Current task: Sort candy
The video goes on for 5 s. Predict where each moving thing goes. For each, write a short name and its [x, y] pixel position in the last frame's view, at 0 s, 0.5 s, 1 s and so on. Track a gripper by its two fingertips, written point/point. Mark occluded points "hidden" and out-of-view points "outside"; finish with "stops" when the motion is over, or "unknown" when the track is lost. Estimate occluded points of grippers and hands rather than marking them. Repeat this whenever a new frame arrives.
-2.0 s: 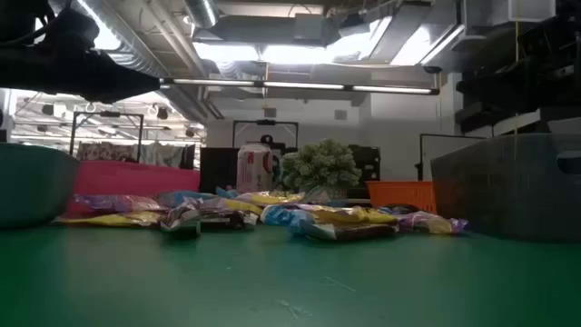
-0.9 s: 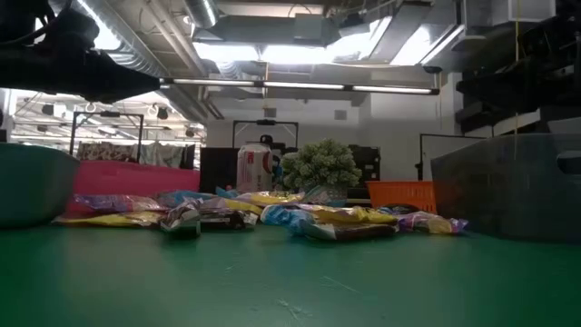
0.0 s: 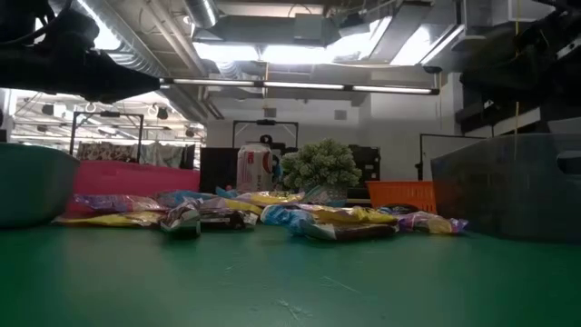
robot's right gripper: [461, 79]/[461, 80] [464, 44]/[459, 52] outside/[462, 9] outside/[410, 22] [370, 41]/[364, 65] [336, 96]/[336, 115] [336, 154]/[342, 161] [339, 204]/[347, 205] [333, 207]/[341, 208] [337, 210]/[344, 211] [337, 210]/[345, 211]

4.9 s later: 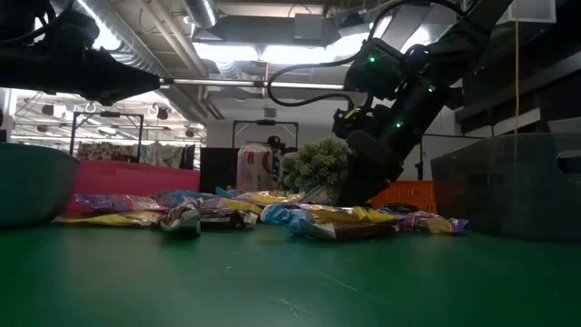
blue-wrapped lollipop: [383, 210] [383, 210] [383, 210] [383, 210] [383, 210] [382, 210] [382, 210] [381, 208] [370, 174] [403, 133] [426, 139]
robot's right gripper: [337, 210]/[344, 211] [336, 210]/[343, 210] [333, 197]/[342, 199] [333, 194]/[343, 196] [331, 222]/[341, 222] [336, 219]/[342, 219] [340, 220]/[340, 220] [340, 217]/[341, 217] [341, 179]/[341, 179] [379, 138]/[379, 138] [404, 147]/[404, 147]

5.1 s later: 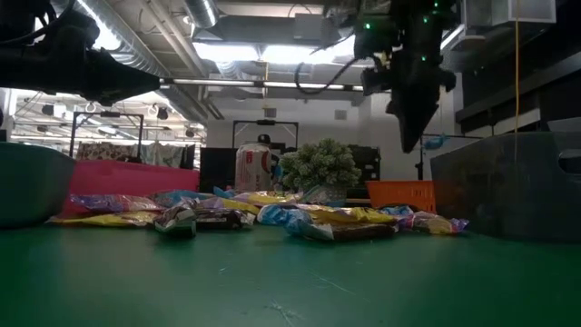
robot's right gripper: [407, 153]/[407, 153] [410, 160]/[410, 160] [410, 160]/[410, 160] [411, 160]/[409, 159] [411, 161]/[408, 159] [382, 133]/[380, 138] [364, 111]/[359, 118] [360, 131]/[351, 137] [366, 179]/[356, 175] [380, 214]/[372, 207] [387, 221]/[377, 212]

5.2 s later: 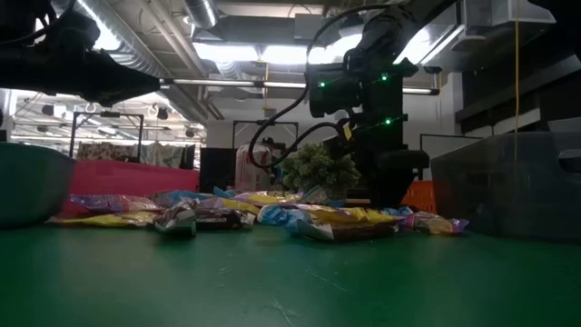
dark brown candy bar: [398, 210] [399, 208] [396, 207] [376, 173] [409, 121] [451, 122] [493, 123] hidden hidden hidden hidden
robot's left gripper: [158, 84]/[157, 80] [158, 84]/[157, 80] [158, 84]/[157, 80] [158, 84]/[157, 80] [158, 84]/[157, 80] [158, 83]/[157, 80] [158, 79]/[157, 75] [157, 61]/[156, 54] [146, 13]/[141, 2] [165, 6]/outside [217, 38]/[216, 30]
robot's right gripper: [389, 225]/[379, 216] [389, 225]/[384, 222] [383, 218]/[380, 217] [348, 167]/[345, 170] [410, 118]/[403, 125] [493, 101]/[480, 109] [501, 129]/[490, 133] [503, 128]/[482, 136] [508, 125]/[482, 135] [467, 102]/[446, 110] [428, 76]/[410, 88]

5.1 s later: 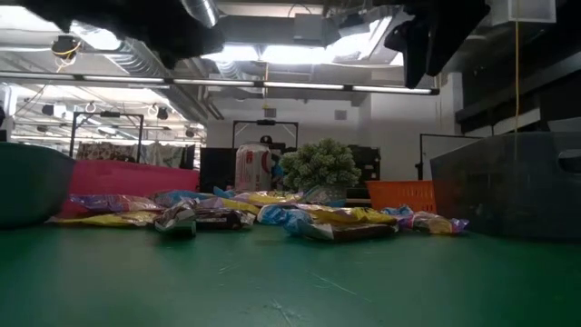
light blue candy packet: [182, 199] [182, 199] [182, 199] [182, 199] [176, 198] [170, 197] [182, 163] [189, 113] hidden hidden hidden
robot's left gripper: [223, 51]/[224, 44] [222, 116]/[220, 112] [208, 173]/[205, 173] [197, 201]/[194, 203] [192, 209]/[191, 209] [195, 203]/[195, 203] [210, 162]/[210, 162] [212, 107]/[212, 107] [173, 131]/[173, 131] stops
robot's right gripper: [429, 77]/[410, 88] [426, 75]/[408, 87] [427, 75]/[408, 87] [426, 75]/[407, 87] [426, 75]/[407, 87] [419, 73]/[401, 85] [414, 71]/[397, 83] [413, 70]/[396, 83] [409, 68]/[392, 81] stops

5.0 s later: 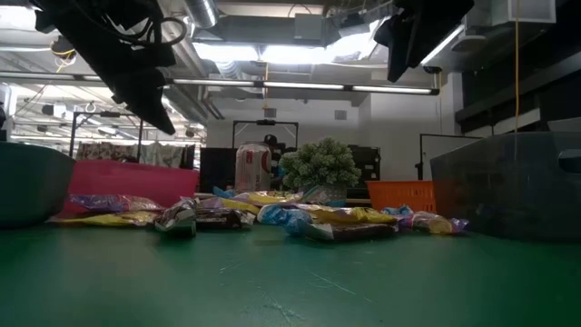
blue-wrapped lollipop: [392, 213] [392, 213] [392, 213] [392, 213] [395, 213] [397, 213] [400, 214] [404, 214] [406, 193] [406, 152] [406, 135]
robot's left gripper: [170, 130]/[173, 132] [173, 132]/[175, 131] [178, 128]/[181, 127] [178, 128]/[181, 127] [178, 128]/[181, 127] [178, 128]/[181, 127] [178, 128]/[181, 127] [178, 128]/[181, 127] [179, 127]/[182, 126] [191, 114]/[194, 111] [192, 105]/[190, 99]
robot's right gripper: [408, 68]/[392, 81] [388, 58]/[373, 74] [379, 118]/[365, 127] [373, 176]/[360, 177] [370, 216]/[357, 209] [373, 229]/[358, 219] [370, 227]/[364, 223] [368, 226]/[367, 225] [374, 206]/[373, 205] [375, 135]/[374, 135] [379, 139]/[378, 139]

